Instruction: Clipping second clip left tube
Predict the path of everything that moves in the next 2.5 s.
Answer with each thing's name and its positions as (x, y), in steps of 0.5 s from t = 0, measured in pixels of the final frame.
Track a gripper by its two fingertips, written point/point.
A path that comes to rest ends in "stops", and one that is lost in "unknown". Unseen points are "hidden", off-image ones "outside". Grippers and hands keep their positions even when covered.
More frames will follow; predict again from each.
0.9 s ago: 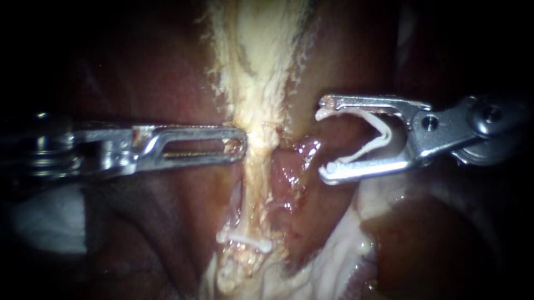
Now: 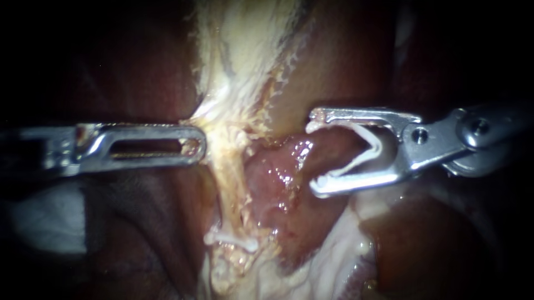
white surgical clip: (348, 152) (275, 205) (251, 220) (235, 230) (219, 237) (210, 240)
right gripper: (309, 120)/(313, 188) (241, 179)/(244, 240) (221, 196)/(223, 252) (217, 203)/(203, 264) (207, 213)/(187, 266) (200, 219)/(178, 265)

